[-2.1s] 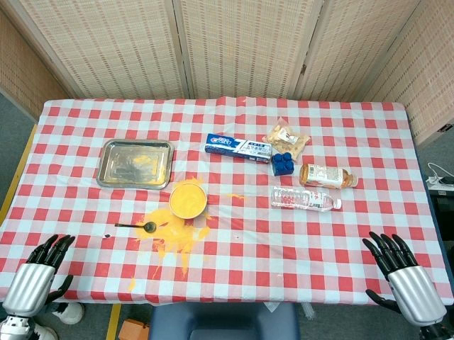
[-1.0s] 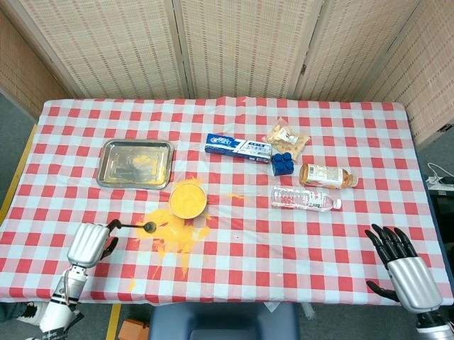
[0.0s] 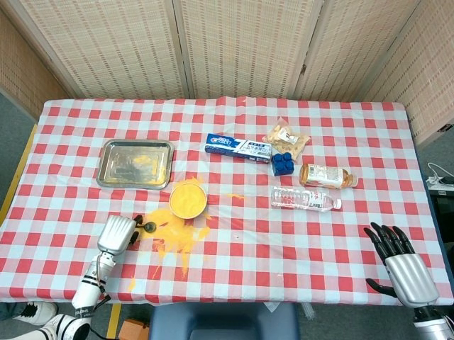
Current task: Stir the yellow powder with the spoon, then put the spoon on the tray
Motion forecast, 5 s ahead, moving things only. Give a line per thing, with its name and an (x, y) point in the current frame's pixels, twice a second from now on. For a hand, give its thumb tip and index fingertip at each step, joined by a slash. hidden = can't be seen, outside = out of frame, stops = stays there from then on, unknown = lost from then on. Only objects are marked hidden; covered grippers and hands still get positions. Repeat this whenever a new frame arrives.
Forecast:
dark metal spoon: (138, 227) (137, 227) (136, 228) (135, 229) (134, 228) (133, 226) (137, 218) (158, 204) (170, 203) (172, 205) (172, 206)
left robot hand: (137, 232)/(140, 220) (137, 229)/(140, 220) (136, 229)/(139, 220) (135, 229)/(137, 220) (134, 229)/(136, 219) (132, 226)/(133, 218) (137, 219)/(136, 211) (158, 205)/(159, 196) (169, 202)/(171, 192) (170, 203)/(174, 190) (160, 207)/(165, 194)

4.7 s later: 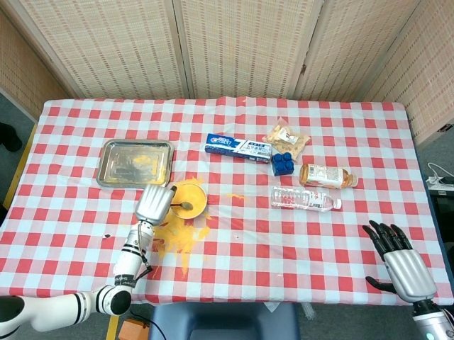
dark metal spoon: (173, 205) (172, 206) (175, 210) (181, 215) (184, 217) (184, 217) (184, 217) (184, 217) (184, 217) stops
left robot hand: (170, 203)/(175, 188) (154, 209)/(157, 198) (151, 222)/(155, 213) (163, 237)/(168, 228) (168, 240)/(173, 227) (170, 241)/(174, 225) (176, 241)/(179, 226) (182, 240)/(185, 227) (181, 235)/(184, 223) (177, 232)/(180, 220) (172, 233)/(174, 221)
right robot hand: (366, 278)/(363, 227) (365, 279)/(361, 228) (364, 281)/(360, 230) (365, 284)/(361, 233) (366, 287)/(361, 235) (365, 293)/(359, 240) stops

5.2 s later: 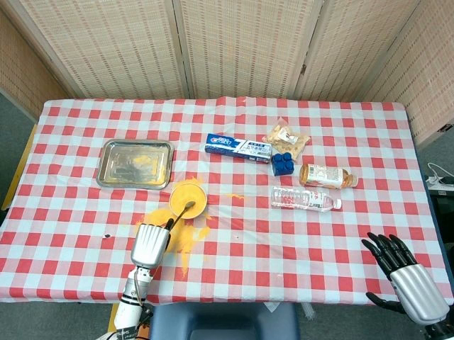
dark metal spoon: (180, 216) (179, 217) (180, 217) (179, 217) (178, 215) (178, 210) (176, 200) (175, 196) (175, 200) (174, 202) (175, 197)
left robot hand: (170, 233)/(172, 221) (169, 233)/(171, 222) (171, 232)/(172, 221) (170, 229)/(171, 219) (171, 223)/(171, 213) (173, 215)/(173, 206) (172, 204)/(171, 195) (172, 199)/(172, 190) (172, 204)/(172, 195) (170, 205)/(169, 196) (172, 200)/(171, 190)

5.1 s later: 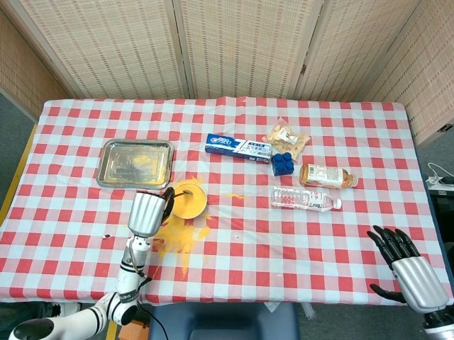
dark metal spoon: (175, 195) (175, 200) (169, 208) (177, 208) (174, 208) (176, 201) (175, 194) (171, 194) (164, 202) (166, 201) (169, 197)
left robot hand: (173, 198)/(172, 189) (171, 203)/(170, 194) (165, 210)/(165, 200) (172, 211)/(171, 203) (168, 210)/(167, 200) (167, 198)/(167, 189) (166, 192)/(166, 183) (163, 195)/(163, 187) (156, 205)/(157, 196) (159, 203)/(160, 194) (162, 196)/(164, 188)
right robot hand: (370, 285)/(367, 232) (371, 287)/(368, 234) (370, 290)/(366, 237) (367, 292)/(362, 239) (367, 292)/(361, 239) (367, 290)/(362, 237) (368, 288)/(362, 235) (367, 290)/(361, 237) (365, 293)/(357, 240) (366, 291)/(359, 238) (367, 290)/(360, 237)

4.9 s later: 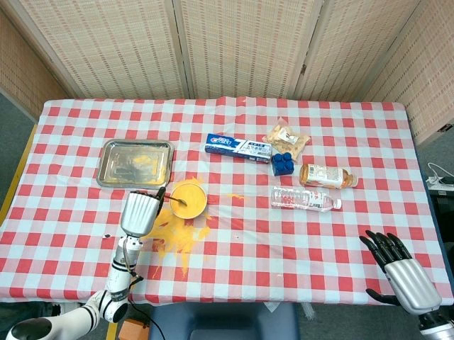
dark metal spoon: (169, 198) (169, 192) (171, 199) (168, 202) (171, 200) (172, 204) (172, 204) (170, 189) (148, 162) (139, 164) (144, 171)
left robot hand: (162, 197)/(164, 188) (162, 193)/(163, 185) (164, 201)/(164, 192) (159, 204)/(158, 195) (165, 202)/(165, 193) (166, 206)/(166, 197) (164, 206)/(163, 197) (160, 191)/(159, 183) (137, 162)/(134, 153) (126, 162)/(123, 148) (133, 162)/(129, 132)
right robot hand: (367, 290)/(360, 237) (368, 290)/(361, 237) (368, 290)/(362, 237) (368, 292)/(362, 238) (369, 291)/(363, 238) (369, 290)/(364, 237) (368, 291)/(363, 237) (372, 289)/(367, 235) (375, 283)/(374, 229) stops

